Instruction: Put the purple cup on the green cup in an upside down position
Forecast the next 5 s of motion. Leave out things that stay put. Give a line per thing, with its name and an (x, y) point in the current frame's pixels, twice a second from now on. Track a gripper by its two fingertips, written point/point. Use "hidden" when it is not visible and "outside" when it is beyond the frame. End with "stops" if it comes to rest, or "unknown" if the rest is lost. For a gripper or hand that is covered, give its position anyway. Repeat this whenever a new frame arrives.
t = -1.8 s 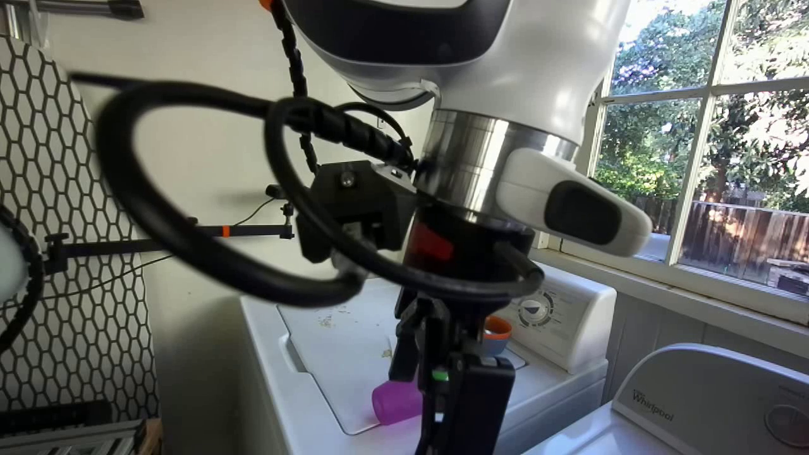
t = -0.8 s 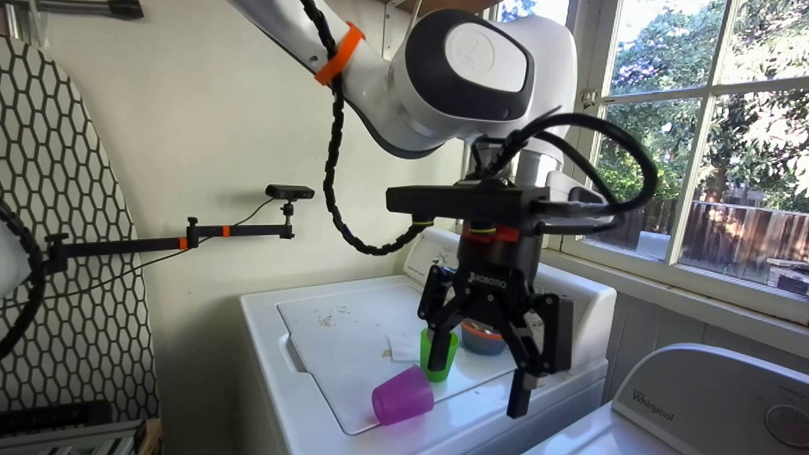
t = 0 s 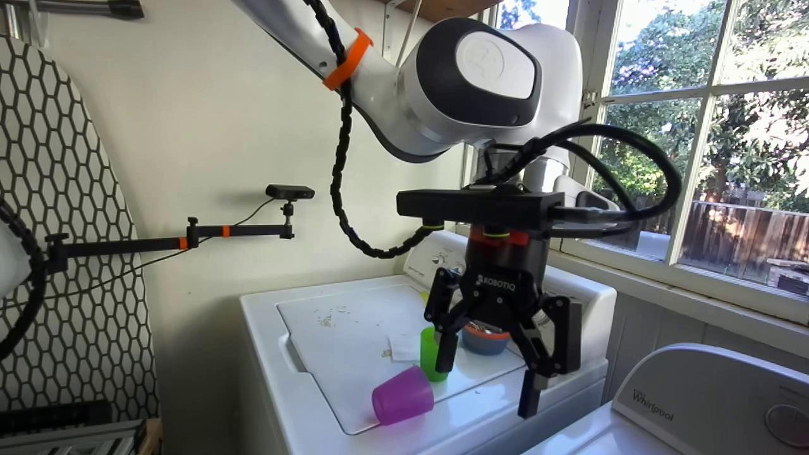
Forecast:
gripper: (526, 416)/(447, 376) (544, 414)/(473, 379) (486, 431)/(439, 385) (462, 436)/(421, 389) (438, 431)/(401, 386) (426, 435)/(391, 393) (422, 429)/(388, 390) (434, 414)/(397, 378) (431, 410)/(395, 375) (418, 428)/(385, 389) (416, 426)/(384, 388)

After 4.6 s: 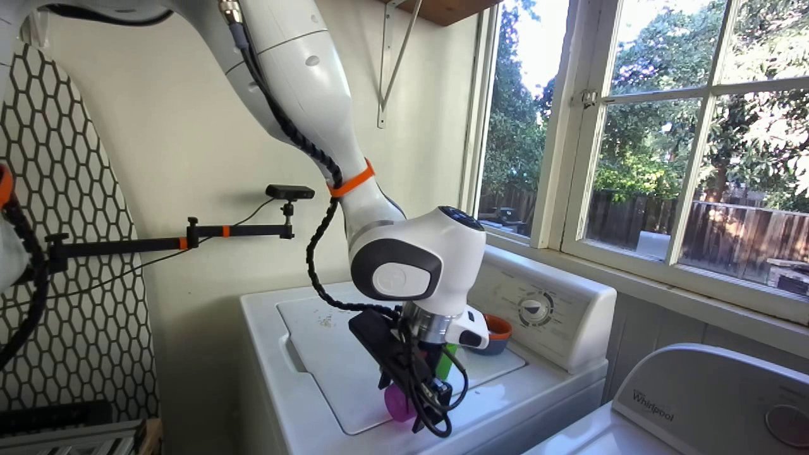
purple cup: (407, 397) (407, 397) (409, 398) (413, 399) (412, 372) (419, 364) (431, 360) (443, 347) (448, 337) (452, 328) (452, 324)
gripper: (417, 429)/(384, 390) (416, 426)/(384, 388) (416, 425)/(390, 400) (427, 428)/(395, 409) (423, 399)/(385, 384) (433, 384)/(392, 372) (451, 376)/(412, 370) (469, 353)/(431, 351) (479, 339)/(444, 341) (482, 325)/(451, 329) (482, 316)/(453, 321)

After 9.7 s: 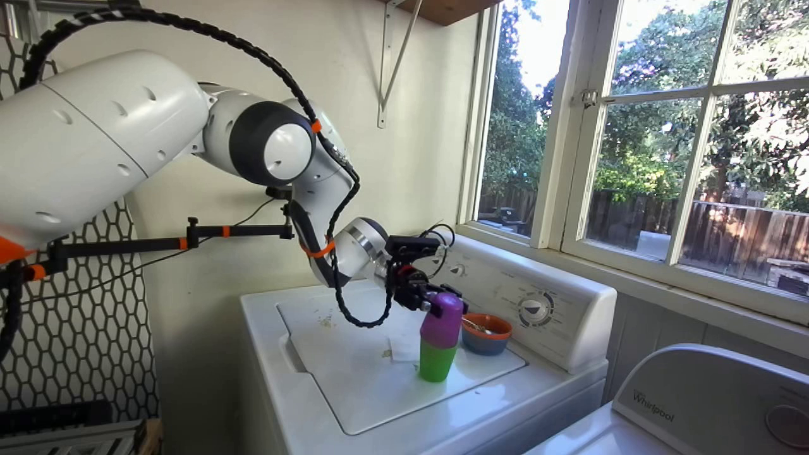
gripper: (467, 308)/(444, 311) (467, 306)/(445, 309) (468, 304)/(447, 308) (469, 300)/(448, 305) (472, 298)/(452, 303) (473, 296)/(452, 301) (472, 293)/(449, 298) (471, 295)/(447, 299) (467, 302)/(442, 305) stops

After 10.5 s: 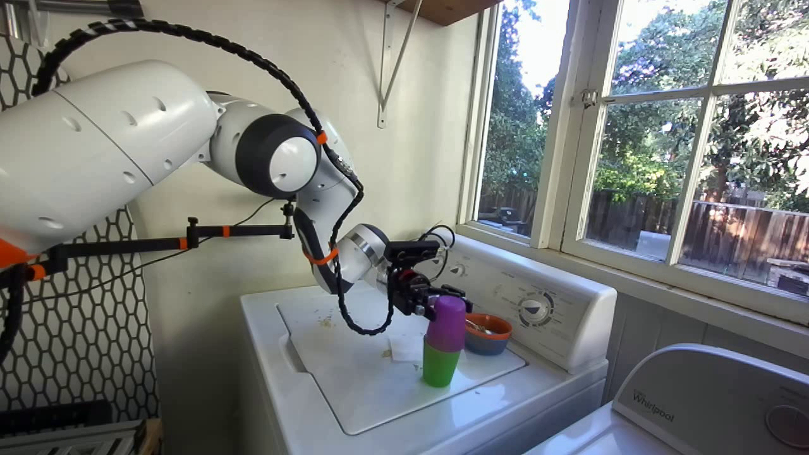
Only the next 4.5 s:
gripper: (471, 307)/(438, 314) (470, 297)/(438, 306) (474, 285)/(441, 295) (474, 282)/(440, 292) (469, 277)/(432, 289) (464, 267)/(424, 279) (465, 259)/(424, 270) (472, 252)/(430, 262) stops

